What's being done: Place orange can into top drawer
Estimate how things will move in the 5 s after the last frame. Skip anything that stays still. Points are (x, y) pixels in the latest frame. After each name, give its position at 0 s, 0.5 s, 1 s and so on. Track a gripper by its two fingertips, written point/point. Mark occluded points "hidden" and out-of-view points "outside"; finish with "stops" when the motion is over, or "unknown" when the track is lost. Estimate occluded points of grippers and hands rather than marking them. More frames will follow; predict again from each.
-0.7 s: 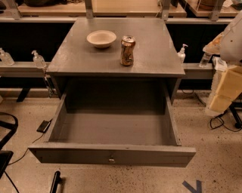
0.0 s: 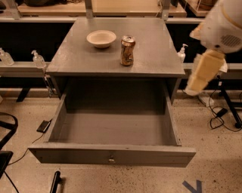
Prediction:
orange can: (127, 51) (127, 51) (127, 51) (127, 51) (127, 51) (127, 51) (127, 51) (128, 50) (129, 47) (144, 42) (152, 41)
robot gripper: (190, 93)/(191, 35) (166, 74)/(172, 25) (143, 55)/(152, 14) (127, 43)/(138, 9) (127, 46)/(137, 14) (126, 50)/(136, 21) (122, 53)/(129, 30) (120, 52)/(125, 34) (123, 46)/(127, 34) (138, 40)/(142, 24) (146, 41)/(150, 22)

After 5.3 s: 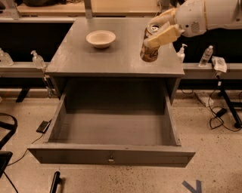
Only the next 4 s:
orange can: (151, 43) (149, 72) (148, 84) (146, 91) (142, 104) (140, 115) (140, 123) (140, 127) (140, 124)
robot gripper: (145, 43)/(149, 24) (145, 73)/(145, 53) (144, 87)/(144, 66) (143, 94)/(142, 75) (139, 107)/(138, 90) (137, 119)/(135, 103) (136, 125)/(134, 110) (136, 129)/(134, 112) (137, 127)/(136, 104)

